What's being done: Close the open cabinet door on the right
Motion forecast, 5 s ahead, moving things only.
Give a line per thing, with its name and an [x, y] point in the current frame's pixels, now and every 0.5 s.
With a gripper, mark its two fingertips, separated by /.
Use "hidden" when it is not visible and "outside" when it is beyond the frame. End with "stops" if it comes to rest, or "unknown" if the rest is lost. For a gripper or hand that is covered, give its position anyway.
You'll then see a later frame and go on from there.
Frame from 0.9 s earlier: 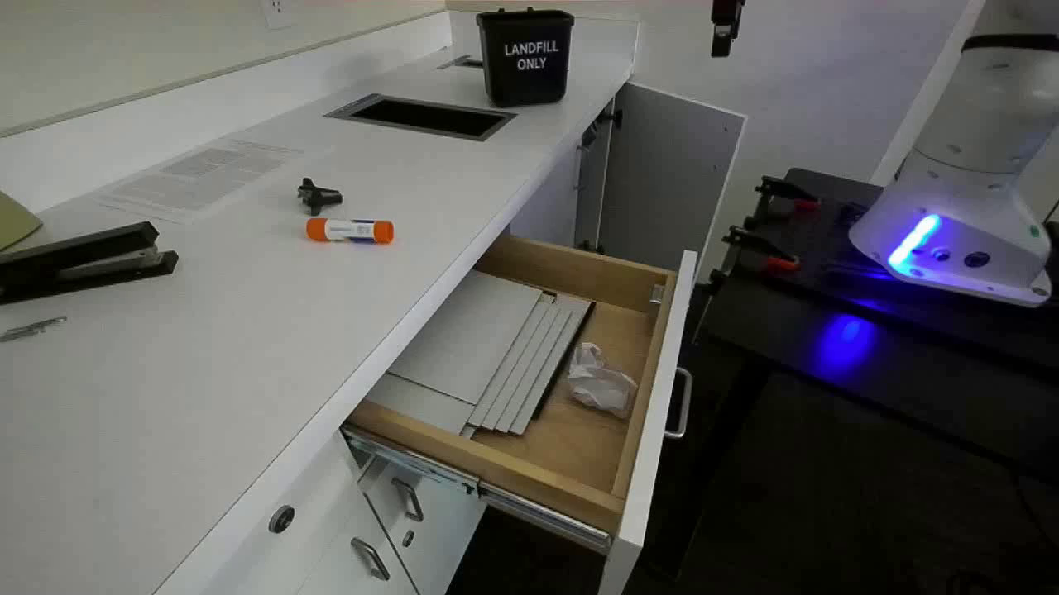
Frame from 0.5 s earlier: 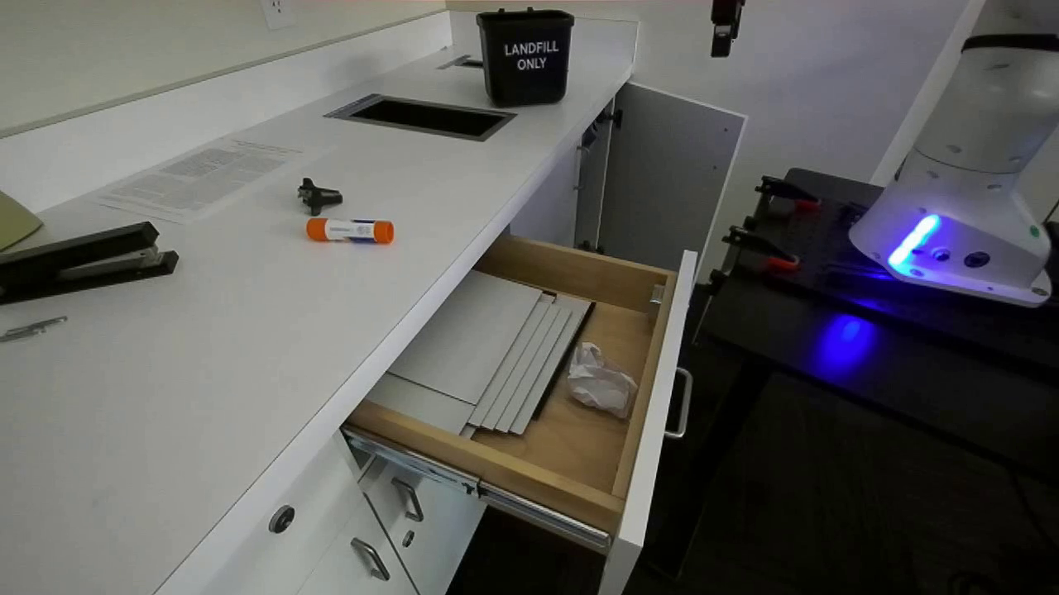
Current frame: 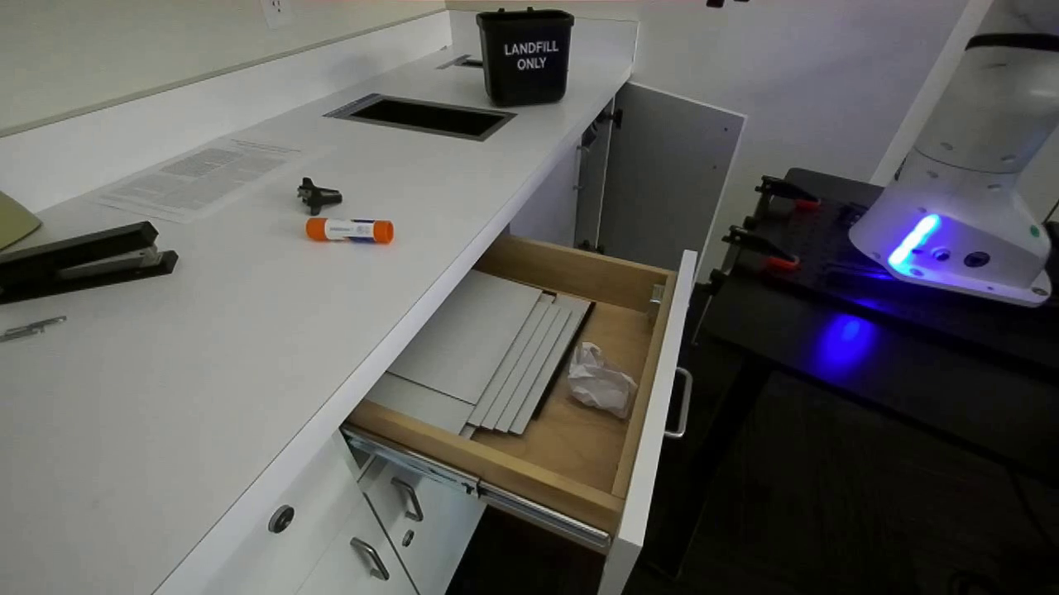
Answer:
gripper: outside/[713, 4] outside outside outside [781, 15]/[743, 0] [774, 57]/[745, 45] [752, 80]/[744, 77] [734, 89]/[734, 89] [727, 100]/[727, 100] [719, 109]/[719, 109] [712, 114]/[712, 114]

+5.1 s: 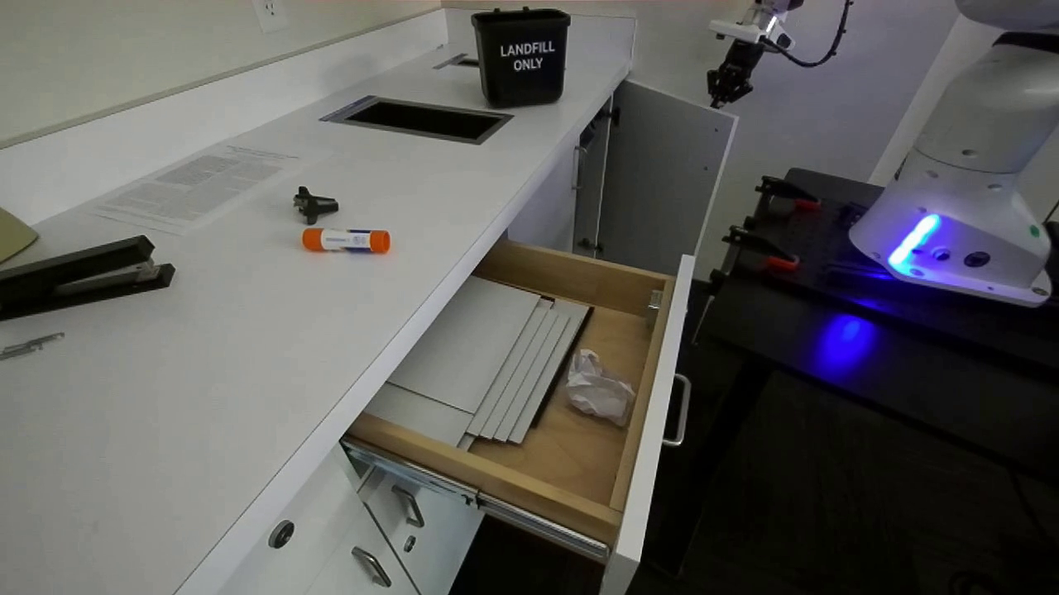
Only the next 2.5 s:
white cabinet door: [660, 187] [649, 190] [627, 192] [608, 193] stops
gripper: [710, 115]/[710, 115] [686, 124]/[686, 124] [651, 125]/[651, 125] [626, 124]/[626, 124] [622, 125]/[622, 125] [652, 94]/[651, 94]

